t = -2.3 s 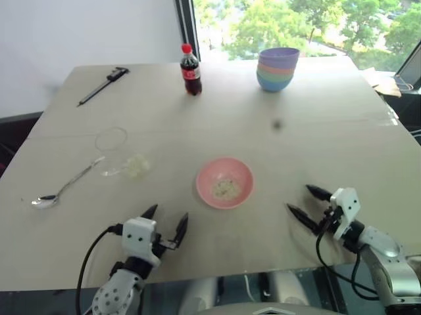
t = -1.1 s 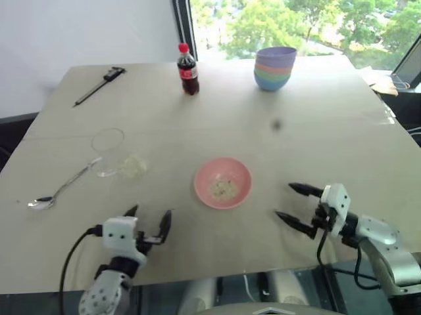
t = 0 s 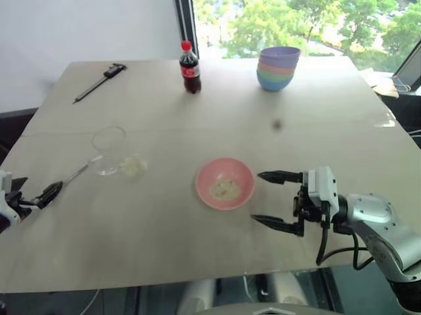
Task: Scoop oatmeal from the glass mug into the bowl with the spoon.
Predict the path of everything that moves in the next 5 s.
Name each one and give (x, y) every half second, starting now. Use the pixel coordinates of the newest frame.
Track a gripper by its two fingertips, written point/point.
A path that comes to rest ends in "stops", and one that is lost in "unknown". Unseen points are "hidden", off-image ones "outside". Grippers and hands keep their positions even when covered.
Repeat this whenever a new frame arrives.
metal spoon: (66, 184) (62, 187) (40, 189) (95, 146) (170, 93) (237, 63) (253, 81) (247, 85) (253, 87) (259, 89) (271, 107)
left gripper: (28, 178)/(63, 182) (54, 186)/(63, 188) (39, 194)/(43, 195) (89, 154)/(94, 156) (159, 103)/(164, 106) (222, 74)/(226, 78) (234, 88)/(237, 92) (228, 90)/(231, 94) (194, 82)/(206, 92) (161, 75)/(180, 89) (47, 129)/(71, 131)
right gripper: (251, 216)/(257, 175) (251, 212)/(260, 173) (252, 211)/(261, 172) (250, 175)/(263, 146) (247, 131)/(264, 114) (246, 78)/(268, 75) (250, 51)/(270, 56) (258, 58)/(264, 57) (270, 60)/(276, 59) (282, 61)/(287, 62) (289, 83)/(294, 82)

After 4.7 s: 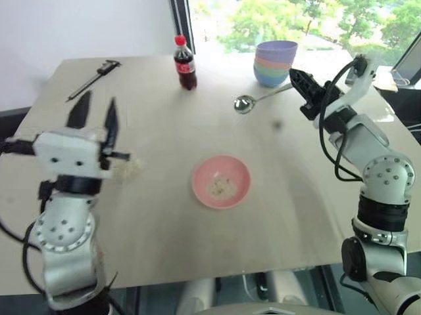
metal spoon: (268, 95) (272, 111) (276, 109) (278, 107) (278, 107) (274, 104) (252, 90) (223, 105) (210, 123) stops
glass mug: (113, 153) (115, 152) (115, 152) (113, 153) (113, 153) (122, 161) (160, 147) (193, 138) (201, 138) stops
left gripper: (90, 90)/(114, 96) (39, 147)/(62, 148) (67, 169)/(84, 168) (78, 163)/(93, 162) (80, 161)/(95, 160) (93, 151)/(98, 156) (138, 133)/(142, 139) (175, 119)/(178, 126) (185, 116)/(187, 122) stops
right gripper: (289, 69)/(293, 70) (290, 88)/(295, 86) (293, 86)/(297, 84) (296, 84)/(300, 83) (296, 84)/(300, 83) (292, 80)/(296, 79) (269, 61)/(274, 60) (232, 73)/(236, 70) (209, 98)/(212, 94) (211, 98)/(214, 94) (215, 97)/(218, 93)

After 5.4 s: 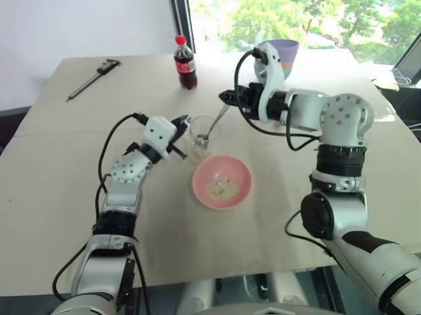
metal spoon: (214, 123) (220, 116) (223, 113) (226, 109) (231, 97) (241, 117) (242, 140) (243, 150) (238, 152) (238, 151) (239, 156)
right gripper: (218, 96)/(222, 93) (230, 88)/(233, 85) (238, 86)/(242, 82) (244, 83)/(248, 80) (252, 72)/(256, 69) (262, 93)/(266, 90) (261, 114)/(265, 111) (254, 123)/(258, 120) (242, 126)/(246, 122) (237, 131)/(240, 125) (239, 139)/(241, 133)

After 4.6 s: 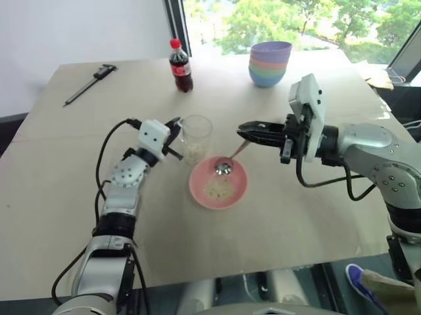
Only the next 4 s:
metal spoon: (238, 151) (239, 157) (224, 93) (211, 119) (207, 126) (206, 131) (208, 132) stops
glass mug: (195, 140) (195, 139) (196, 139) (196, 138) (197, 138) (202, 139) stops
left gripper: (180, 117)/(182, 124) (180, 118)/(182, 125) (180, 118)/(182, 126) (179, 120)/(183, 128) (178, 123)/(186, 133) (172, 123)/(192, 139) (168, 131)/(190, 147) (164, 139)/(189, 154) (159, 148)/(184, 162)
right gripper: (237, 132)/(239, 126) (239, 140)/(241, 135) (242, 59)/(246, 56) (218, 89)/(223, 85) (216, 80)/(231, 76) (216, 73)/(237, 67) (234, 84)/(255, 78) (252, 95)/(273, 89) (267, 117)/(285, 110)

